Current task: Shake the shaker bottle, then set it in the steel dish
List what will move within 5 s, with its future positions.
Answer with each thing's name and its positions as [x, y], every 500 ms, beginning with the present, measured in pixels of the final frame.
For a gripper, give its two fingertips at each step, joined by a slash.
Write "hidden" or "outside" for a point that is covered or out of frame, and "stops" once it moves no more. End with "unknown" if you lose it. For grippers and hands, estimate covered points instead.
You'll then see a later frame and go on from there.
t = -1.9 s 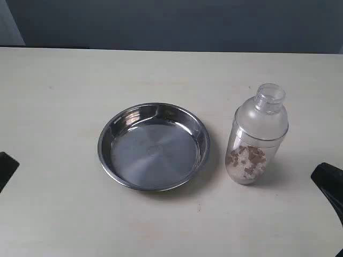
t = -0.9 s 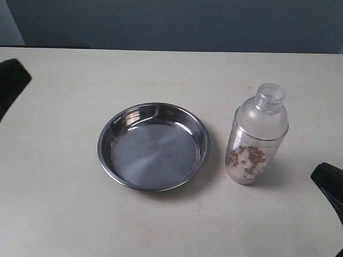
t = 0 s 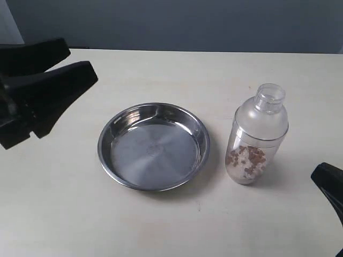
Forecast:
clear plastic shaker bottle: [257, 135] [257, 135] [257, 135] [257, 135] [257, 135] [260, 136] [262, 133] [262, 129] [263, 120] [273, 120] [266, 105]
robot's left gripper: [68, 40]/[92, 64] [119, 42]/[147, 76] [180, 89]/[203, 125] [216, 107]/[238, 145] [229, 132]/[251, 173] [245, 118]/[270, 158] [253, 125]/[280, 165] [257, 121]/[286, 155] [259, 122]/[288, 153] [272, 130]/[298, 160] [252, 110]/[277, 141]

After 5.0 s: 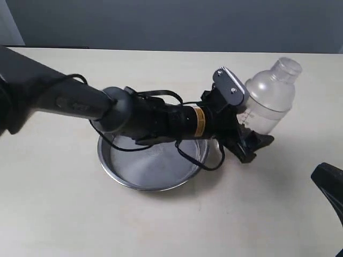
clear plastic shaker bottle: [266, 105] [197, 82] [151, 100] [152, 65] [158, 99] [151, 75] [146, 78] [144, 68] [142, 59] [141, 70] [148, 68]
robot's left gripper: [252, 110]/[277, 141] [198, 87]/[227, 105] [150, 95]/[181, 121] [152, 68]/[186, 88] [155, 95]/[186, 116] [150, 88]/[182, 109] [143, 77]/[177, 99] [153, 100]/[185, 118] [153, 73]/[187, 90] [166, 75]/[199, 99] [154, 75]/[190, 96]

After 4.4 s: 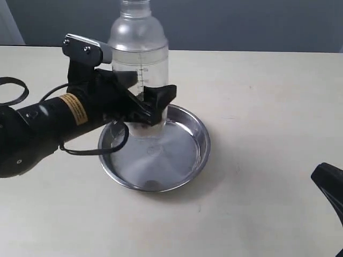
clear plastic shaker bottle: [140, 71] [147, 69] [153, 67] [156, 67] [148, 74] [152, 80] [152, 82] [152, 85] [153, 95] [158, 67] [155, 69]
robot's left gripper: [146, 76]/[182, 91] [149, 81]/[184, 99] [161, 78]/[196, 97] [149, 53]/[187, 75] [148, 70]/[184, 87] [153, 83]/[188, 104] [154, 52]/[193, 73] [151, 65]/[188, 85] [151, 105]/[184, 125] [158, 93]/[191, 114] [158, 39]/[197, 62]

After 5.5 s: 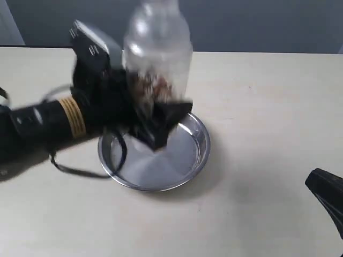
clear plastic shaker bottle: [155, 73] [158, 99] [156, 98] [154, 98] [162, 66] [144, 58] [137, 53] [140, 31] [155, 42] [153, 69] [155, 76]
robot's left gripper: [158, 76]/[193, 101] [158, 98]/[190, 123] [156, 89]/[188, 112] [151, 79]/[185, 105] [165, 47]/[201, 72] [129, 64]/[167, 73] [137, 63]/[175, 78] [147, 13]/[190, 36] [158, 11]/[201, 33] [146, 62]/[184, 83] [161, 86]/[195, 112]

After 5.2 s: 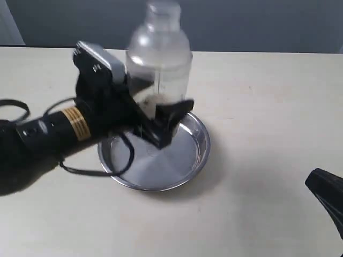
clear plastic shaker bottle: [159, 74] [153, 33] [151, 43] [150, 54] [156, 86] [163, 104] [156, 104] [157, 104] [161, 106] [165, 108] [170, 111]
robot's left gripper: [157, 72]/[193, 97] [156, 36]/[197, 64] [154, 76]/[190, 101] [150, 54]/[189, 78] [153, 87]/[188, 110] [155, 109]/[187, 126] [149, 104]/[182, 115] [160, 107]/[191, 123] [161, 106]/[191, 125] [160, 106]/[191, 124] [166, 110]/[196, 129]

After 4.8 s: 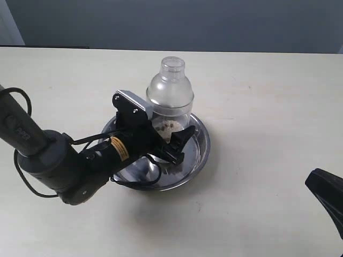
robot's left gripper: [164, 108]/[194, 127] [167, 110]/[196, 130] [157, 115]/[192, 135] [170, 119]/[203, 146] [154, 116]/[189, 143] [117, 100]/[157, 149] [35, 91]/[80, 144] outside/[10, 112] outside/[15, 153] outside outside

